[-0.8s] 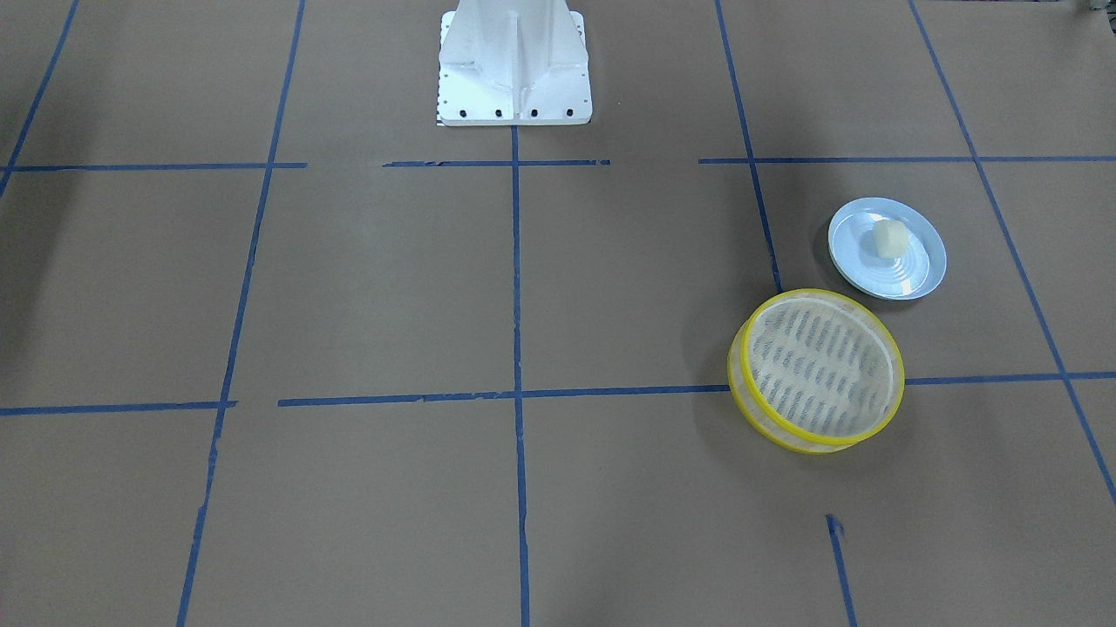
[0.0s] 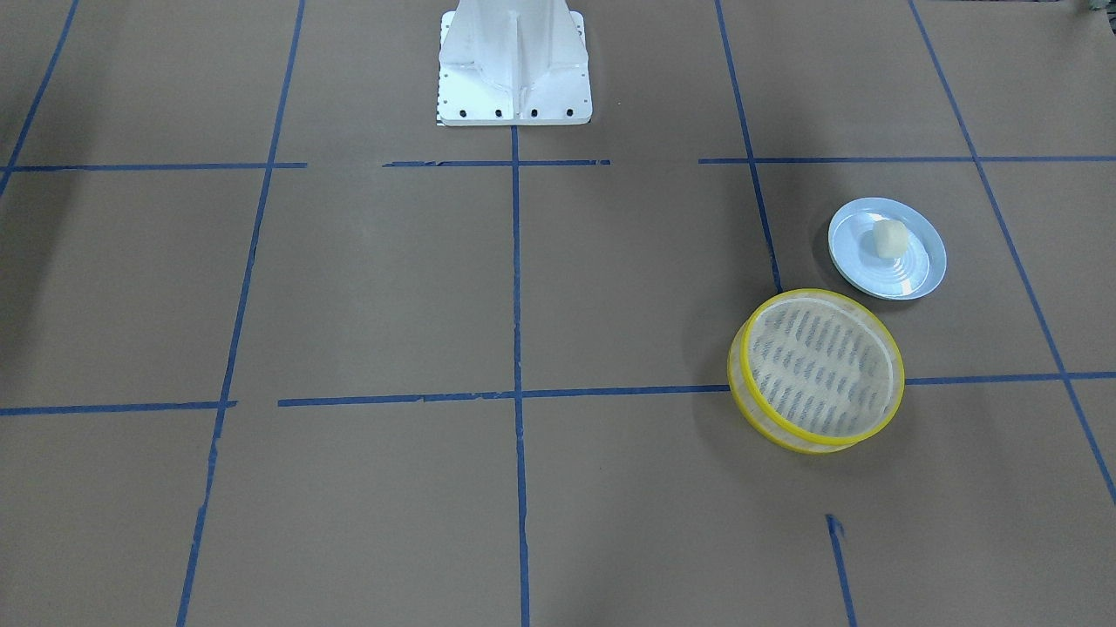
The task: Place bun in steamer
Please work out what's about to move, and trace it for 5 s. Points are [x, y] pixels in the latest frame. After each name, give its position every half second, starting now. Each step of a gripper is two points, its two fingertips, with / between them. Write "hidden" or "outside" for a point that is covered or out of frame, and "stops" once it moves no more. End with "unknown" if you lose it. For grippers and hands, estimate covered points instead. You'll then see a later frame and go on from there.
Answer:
white bun: [889, 239] [889, 239] [889, 239] [889, 239] [889, 239] [889, 239] [889, 239] [887, 252] [883, 268] [880, 284] [857, 317]
robot's left gripper: outside outside/[1087, 222] [1014, 257]/[959, 251] [935, 259]/[883, 260] [916, 250]/[872, 251] [908, 247]/[871, 248] [897, 246]/[872, 247] [892, 247]/[871, 247] [876, 242]/[854, 241] [886, 272]/[862, 270] [870, 349]/[845, 348]

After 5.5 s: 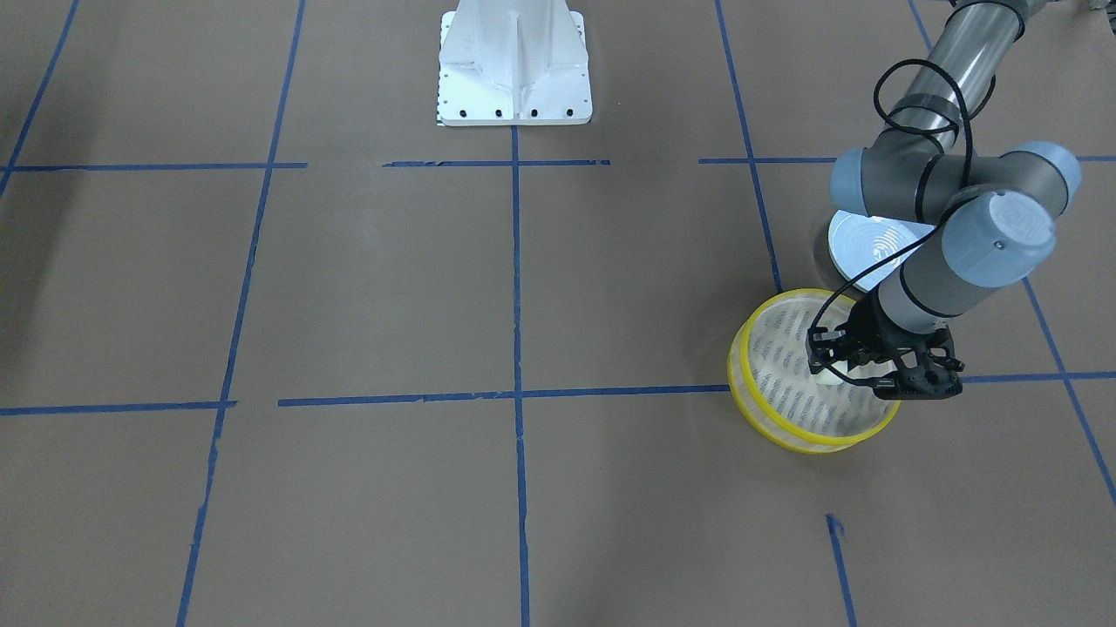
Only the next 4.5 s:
robot's left gripper: [838, 369]/[812, 369] [826, 370]/[798, 370] [846, 371]/[798, 370] [969, 367]/[899, 362] outside/[1081, 289] outside outside stops

